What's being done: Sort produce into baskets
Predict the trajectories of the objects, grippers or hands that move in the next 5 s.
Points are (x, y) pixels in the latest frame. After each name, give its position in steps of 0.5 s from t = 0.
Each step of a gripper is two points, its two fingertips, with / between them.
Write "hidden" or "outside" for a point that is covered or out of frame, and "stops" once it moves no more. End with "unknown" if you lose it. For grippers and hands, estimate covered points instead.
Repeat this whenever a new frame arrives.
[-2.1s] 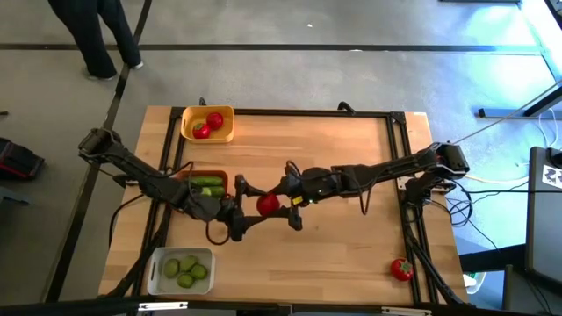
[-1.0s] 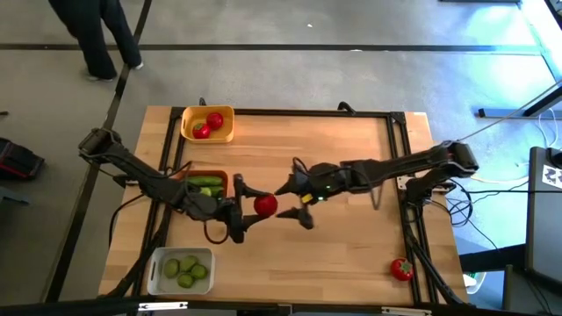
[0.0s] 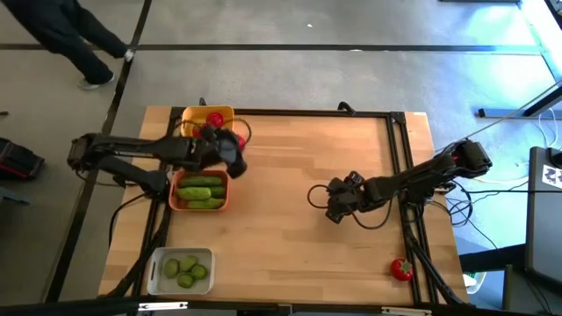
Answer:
red tomato: (234, 143) hidden hidden hidden hidden (224, 133) stops
robot's left gripper: (234, 138)/(244, 151) (217, 116)/(229, 124) (217, 121)/(229, 128) (220, 123)/(231, 131) (217, 121)/(232, 132) (230, 130)/(245, 143) (248, 159)/(255, 179) (255, 167)/(260, 189) stops
robot's right gripper: (328, 203)/(337, 188) (327, 203)/(336, 189) (326, 203)/(335, 189) (326, 203)/(335, 189) (325, 203)/(334, 189) (320, 205)/(329, 190) (327, 233)/(331, 215) (357, 269)/(363, 252) (394, 273)/(400, 254) (401, 276)/(405, 257) (403, 278)/(405, 260)

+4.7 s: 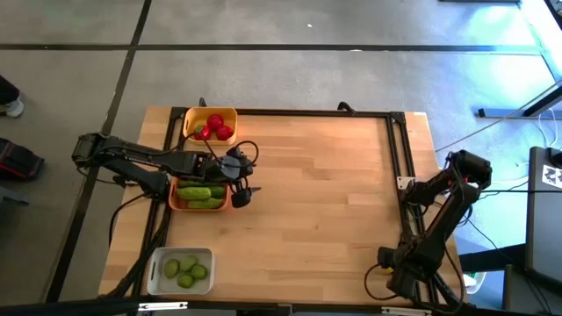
red tomato: hidden hidden hidden (334, 229) (307, 213) (286, 207) (281, 207) (281, 206) (280, 201) (271, 180) (250, 145)
robot's left gripper: (257, 167)/(261, 188) (256, 167)/(262, 188) (262, 168)/(267, 190) (274, 180)/(273, 205) (288, 198)/(283, 220) (289, 196)/(285, 217) (288, 200)/(285, 219) (288, 200)/(285, 218) (288, 196)/(286, 214) (278, 174)/(281, 193) (250, 136)/(259, 150)
robot's right gripper: (402, 278)/(405, 259) (401, 274)/(404, 262) (365, 261)/(369, 248) (335, 231)/(339, 219) (311, 217)/(314, 204) (288, 213)/(290, 200) (284, 213)/(286, 199) (285, 212)/(287, 198) (299, 207)/(304, 186) (323, 205)/(332, 188) (333, 206)/(343, 192)

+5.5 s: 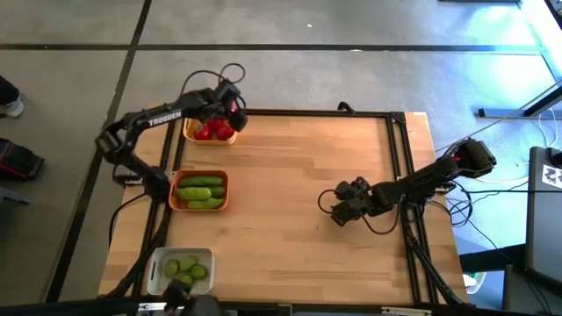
red tomato: (230, 111) (231, 114) (233, 118) (230, 118) (227, 118) (226, 118) (226, 120) hidden (224, 122) stops
robot's left gripper: (224, 107)/(237, 116) (226, 115)/(238, 123) (226, 114)/(238, 125) (224, 110)/(238, 122) (219, 104)/(234, 116) (215, 113)/(229, 123) (229, 112)/(237, 121) (242, 147)/(242, 149) (240, 175)/(240, 176) (235, 173)/(235, 173) (235, 176)/(235, 177)
robot's right gripper: (332, 207)/(342, 193) (332, 205)/(342, 191) (331, 205)/(342, 191) (331, 205)/(342, 191) (331, 205)/(341, 191) (330, 205)/(341, 191) (327, 205)/(336, 192) (324, 203)/(325, 200) (325, 197)/(325, 196) (344, 189)/(344, 188) (353, 183)/(353, 183)

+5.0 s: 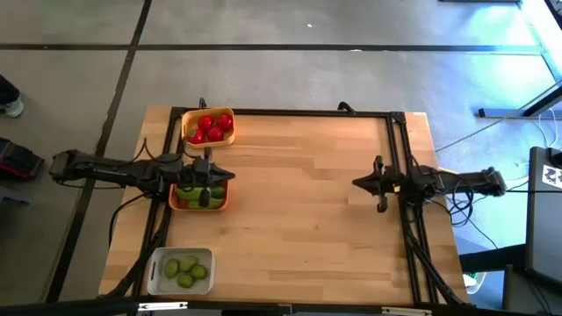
robot's left gripper: (235, 176)/(235, 177) (225, 176)/(225, 177) (223, 176)/(223, 176) stops

